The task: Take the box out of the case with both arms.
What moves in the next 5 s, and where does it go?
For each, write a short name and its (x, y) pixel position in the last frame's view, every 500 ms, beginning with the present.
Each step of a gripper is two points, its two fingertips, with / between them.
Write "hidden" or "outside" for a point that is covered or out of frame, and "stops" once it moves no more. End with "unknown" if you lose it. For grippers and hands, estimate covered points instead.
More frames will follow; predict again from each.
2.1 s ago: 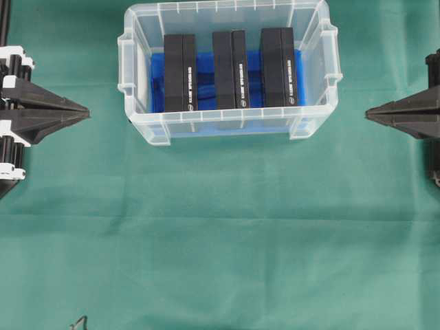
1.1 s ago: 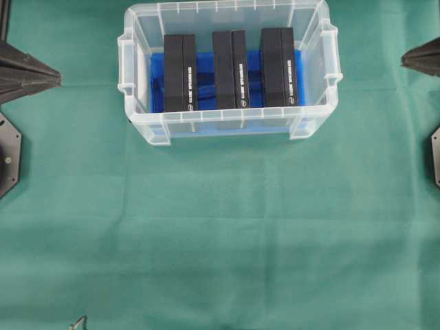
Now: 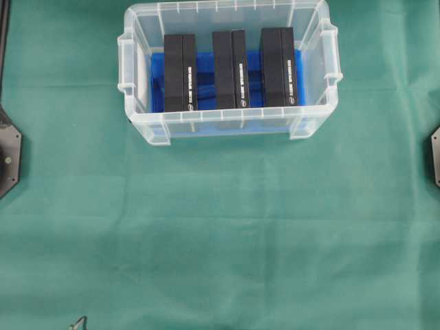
robot's left gripper: (4, 120)/(5, 125) outside/(2, 120) outside (7, 52)/(12, 52) (15, 41)/(19, 41) outside/(49, 52) outside/(53, 52) (47, 53)/(108, 52) (114, 45)/(173, 47) (128, 46)/(186, 46) (139, 49)/(195, 50)
robot's right gripper: outside outside outside outside outside (406, 33)/outside (401, 35)/outside (355, 39)/(411, 40) (286, 39)/(342, 36) (256, 43)/(310, 37) (255, 43)/(310, 38)

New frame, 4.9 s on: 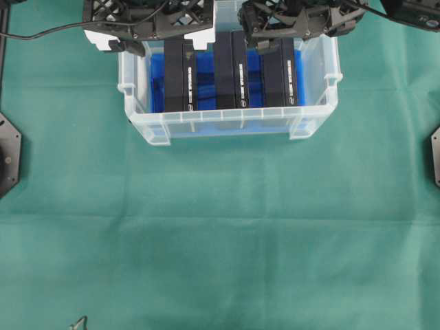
robot's left gripper: (138, 48)/(194, 49) (146, 49)/(201, 50) (150, 48)/(206, 49) (150, 47)/(205, 48) (150, 46)/(205, 48) (150, 46)/(205, 48) (150, 44)/(205, 47) (152, 53)/(204, 55) (150, 63)/(200, 65) (158, 63)/(206, 64) (154, 66)/(200, 67)
robot's right gripper: (255, 43)/(310, 38) (255, 43)/(310, 38) (255, 43)/(310, 38) (255, 44)/(309, 38) (255, 44)/(309, 38) (255, 45)/(309, 39) (255, 45)/(309, 39) (258, 57)/(310, 50) (252, 63)/(302, 57) (256, 64)/(305, 58) (254, 69)/(302, 63)

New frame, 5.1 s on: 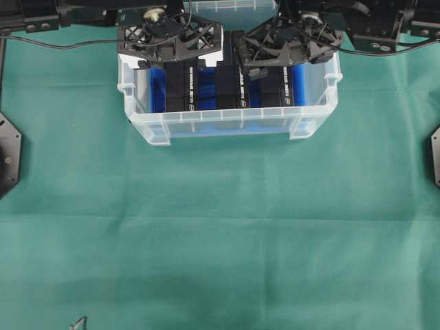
black camera box: (181, 78) (180, 78) (178, 78) (177, 77) (173, 72) (181, 53) (178, 36) (176, 30) (177, 29) (177, 29) (179, 36)
black camera box: (276, 73) (275, 73) (278, 72) (278, 71) (278, 67) (283, 49) (293, 28) (296, 21) (296, 21) (296, 21) (298, 27)
robot's left gripper: (154, 67)/(200, 68) (154, 68)/(199, 69) (158, 72)/(191, 73) (158, 72)/(191, 73) (153, 67)/(188, 69) (158, 32)/(199, 31) outside outside stops
robot's right gripper: (253, 70)/(300, 65) (254, 74)/(301, 68) (263, 73)/(296, 68) (263, 72)/(296, 69) (261, 61)/(295, 59) (263, 27)/(301, 26) outside outside stops

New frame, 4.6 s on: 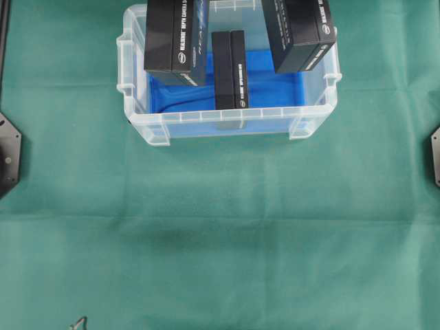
black camera box: (177, 29) (179, 38) (182, 47) (189, 119) (184, 187) (177, 209) (175, 210) (173, 211) stops
black camera box: (296, 21) (298, 29) (299, 38) (306, 101) (316, 162) (320, 182) (321, 182) (321, 182) (319, 183) (314, 186) (308, 189)
robot's left gripper: outside outside outside/(205, 2) (164, 93)/(216, 94) (153, 166)/(205, 169) (148, 182)/(199, 185) (143, 181)/(194, 185) (143, 181)/(194, 185) (145, 182)/(196, 185) (144, 182)/(195, 185) (145, 191)/(191, 192)
robot's right gripper: outside outside outside (282, 95)/(329, 87) (292, 164)/(342, 157) (300, 179)/(350, 174) (300, 177)/(350, 172) (301, 176)/(351, 172) (301, 176)/(351, 171) (301, 175)/(351, 171) (290, 184)/(336, 180)

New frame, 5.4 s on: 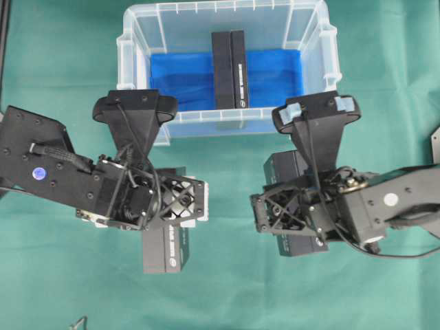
black camera box: (165, 220) (169, 223) (175, 227) (181, 224) stops
black camera box: (296, 204) (291, 208) (286, 210) (285, 212) (280, 213) stops
robot's left gripper: (137, 208)/(177, 208) (143, 213)/(180, 214) (151, 215)/(186, 217) (148, 218)/(195, 221) (147, 218)/(195, 222) (147, 219)/(195, 221) (131, 203)/(185, 207) (114, 173)/(176, 177) (114, 171)/(176, 175) (113, 170)/(175, 175) (42, 166)/(104, 170)
robot's right gripper: (280, 200)/(320, 197) (274, 206)/(310, 205) (272, 206)/(308, 204) (272, 210)/(307, 207) (266, 210)/(315, 207) (262, 212)/(312, 208) (274, 201)/(330, 194) (283, 179)/(346, 170) (284, 178)/(346, 169) (285, 181)/(347, 171) (360, 161)/(423, 152)

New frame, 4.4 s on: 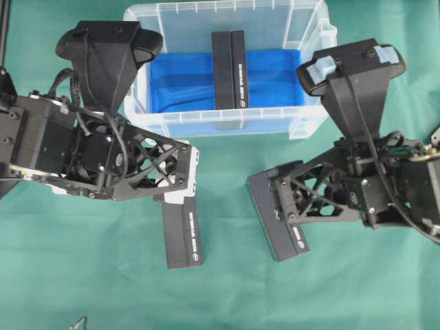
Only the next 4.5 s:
robot's left gripper: (113, 170)/(175, 175) (57, 166)/(119, 171) outside/(43, 161) outside/(43, 160) outside/(51, 103) outside/(48, 53) (0, 53)/(57, 53) stops
robot's right gripper: (284, 179)/(347, 170) (341, 164)/(405, 155) (407, 149)/outside (401, 148)/outside (409, 78)/outside (401, 26)/outside (395, 26)/outside (393, 29)/outside stops

